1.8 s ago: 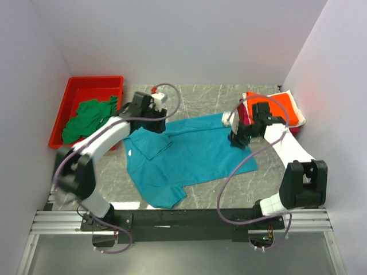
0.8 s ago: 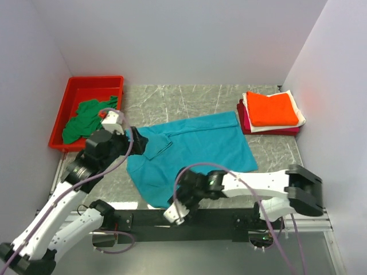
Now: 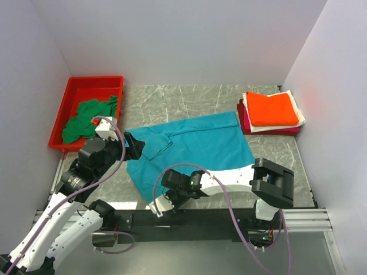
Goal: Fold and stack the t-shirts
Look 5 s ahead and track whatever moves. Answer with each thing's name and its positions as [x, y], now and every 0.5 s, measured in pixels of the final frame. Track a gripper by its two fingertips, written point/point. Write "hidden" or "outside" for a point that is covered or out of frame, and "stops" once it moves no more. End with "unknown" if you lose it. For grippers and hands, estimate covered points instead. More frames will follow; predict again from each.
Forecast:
teal t-shirt: [186, 156] [188, 154] [189, 153] [190, 152] [190, 152] [190, 152] [189, 152] [189, 151] [187, 147] [185, 143] [185, 141]
robot's left gripper: [126, 141]/[144, 142] [132, 141]/[150, 143] [154, 159]/[160, 161] [151, 163]/[158, 164] [156, 164]/[156, 164] [156, 159]/[156, 159] [156, 159]/[156, 159] [156, 157]/[156, 157] [150, 143]/[150, 143] [147, 125]/[147, 125] [146, 123]/[146, 123]
robot's right gripper: [174, 199]/[174, 199] [174, 155]/[176, 147] [202, 157]/[203, 149] [207, 155]/[208, 147] [210, 155]/[211, 147] [250, 168]/[251, 160] [254, 170]/[253, 163] [253, 165]/[253, 165] [251, 151]/[251, 151] [245, 137]/[245, 137] [244, 133]/[244, 133]

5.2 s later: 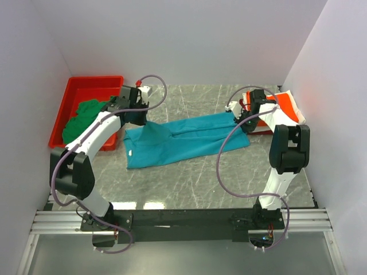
teal t-shirt: [185, 141] [185, 141] [185, 141] [185, 141] [185, 141] [185, 141] [185, 141] [185, 141] [185, 141] [191, 151] [192, 154]
robot's left gripper: [146, 122]/[146, 122] [139, 114]/[147, 116] [132, 118]/[144, 119] [142, 150]/[151, 150] [142, 149]/[151, 149] [137, 145]/[147, 144] [134, 162]/[142, 156] [132, 166]/[137, 159] [131, 164]/[136, 157] [134, 146]/[141, 140] [134, 117]/[145, 113]
robot's right gripper: [244, 132]/[244, 132] [235, 131]/[240, 124] [228, 136]/[231, 128] [235, 132]/[238, 127] [234, 124]/[237, 120] [224, 143]/[225, 135] [224, 154]/[224, 146] [225, 152]/[225, 144] [225, 150]/[225, 150] [220, 183]/[220, 179] [188, 132]/[192, 125]

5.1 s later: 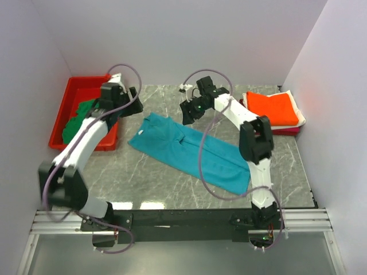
teal t-shirt: [192, 154] [192, 154] [192, 154] [201, 141] [206, 136] [206, 136] [206, 137] [199, 144] [188, 156] stops
robot's left gripper: [127, 110]/[142, 106] [119, 132]/[136, 131] [119, 130]/[135, 129] [123, 131]/[139, 131] [146, 125]/[155, 122] [155, 118]/[162, 114] [161, 112]/[165, 109] [150, 112]/[158, 108] [120, 99]/[138, 97] [127, 129]/[144, 130] [128, 128]/[144, 130]
robot's right gripper: [183, 124]/[189, 119] [180, 127]/[187, 124] [183, 129]/[185, 128] [200, 113]/[200, 113] [212, 118]/[217, 116] [203, 166]/[206, 159] [206, 168]/[208, 164] [187, 171]/[187, 171] [176, 154]/[178, 149] [206, 108]/[210, 109] [201, 111]/[205, 112]

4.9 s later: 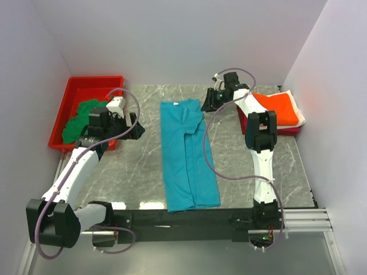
robot's left gripper: [128, 128]/[144, 130] [128, 129]/[145, 130] [129, 129]/[145, 130] [129, 128]/[145, 130] [137, 132]/[151, 133] [145, 137]/[157, 139] [146, 138]/[157, 140] [164, 149]/[173, 164] [176, 182]/[175, 203] [177, 200]/[174, 215] [177, 205]/[176, 209]
robot's right gripper: [201, 111]/[205, 111] [201, 114]/[204, 114] [201, 113]/[201, 113] [173, 120]/[175, 119] [188, 113]/[191, 112] [193, 114]/[195, 113] [191, 123]/[192, 122] [201, 119]/[204, 114] [215, 205]/[208, 187] [211, 202]/[205, 188] [212, 204]/[205, 190]

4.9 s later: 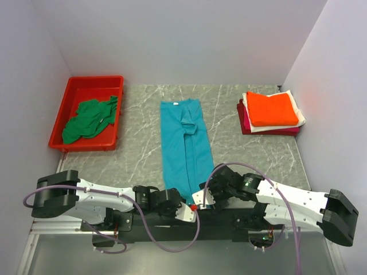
teal t-shirt: [188, 156] [187, 157] [186, 156] [186, 155] [186, 149] [186, 138] [186, 133] stops
robot's left gripper: [177, 203]/[176, 209] [175, 205]/[175, 205] [172, 205]/[172, 205] [173, 205]/[173, 205] [174, 189]/[174, 189] [171, 145]/[171, 145] [170, 132]/[170, 133] [155, 101]/[165, 117] [172, 160]/[170, 177] [168, 152]/[169, 167] [169, 157]/[169, 159]
robot's right gripper: [212, 204]/[205, 189] [213, 208]/[205, 194] [213, 211]/[206, 201] [209, 207]/[209, 207] [210, 183]/[210, 183] [205, 140]/[205, 140] [203, 128]/[203, 127] [208, 129]/[211, 118] [207, 169]/[203, 156] [207, 163]/[204, 151] [208, 159]/[207, 155]

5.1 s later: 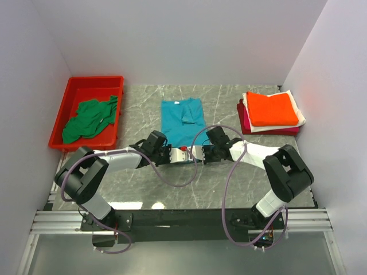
teal t-shirt: [185, 132] [186, 144] [188, 148] [187, 132] [185, 121] [184, 112] [184, 107] [184, 106] [184, 106] [184, 108] [184, 109]
robot's left gripper: [169, 157]/[169, 159] [174, 174]/[174, 174] [173, 169]/[173, 169] [167, 126]/[167, 126] [166, 114]/[166, 114] [167, 101]/[167, 101] [164, 94]/[167, 97] [156, 74]/[169, 78] [172, 109]/[177, 109] [173, 114]/[177, 113] [173, 129]/[177, 128]
robot's right gripper: [207, 158]/[207, 156] [211, 169]/[211, 169] [212, 164]/[212, 164] [204, 117]/[204, 117] [203, 109]/[203, 109] [203, 97]/[203, 97] [202, 93]/[204, 92] [203, 98]/[211, 92] [196, 104]/[197, 104] [200, 114]/[201, 114] [204, 130]/[206, 130]

